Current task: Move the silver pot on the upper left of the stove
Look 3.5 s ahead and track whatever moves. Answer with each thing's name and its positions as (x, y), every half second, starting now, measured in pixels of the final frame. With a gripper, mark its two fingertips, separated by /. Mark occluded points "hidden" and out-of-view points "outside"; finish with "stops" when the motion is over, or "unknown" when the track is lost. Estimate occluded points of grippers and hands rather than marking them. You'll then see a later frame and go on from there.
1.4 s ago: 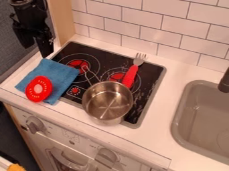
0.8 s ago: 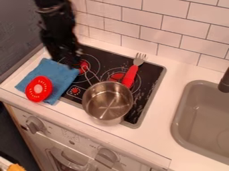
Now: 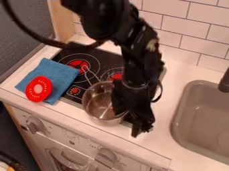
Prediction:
silver pot: (107, 101) (110, 96) (113, 90) (109, 60) (96, 51) (89, 51) (89, 50) (91, 54)
black robot gripper: (117, 114)/(135, 136) (119, 105)/(132, 120) (122, 96)/(128, 104) (118, 64)/(122, 67) (107, 56)/(110, 58) (100, 58)/(103, 60) (101, 56)/(105, 57) (99, 38)/(112, 44)

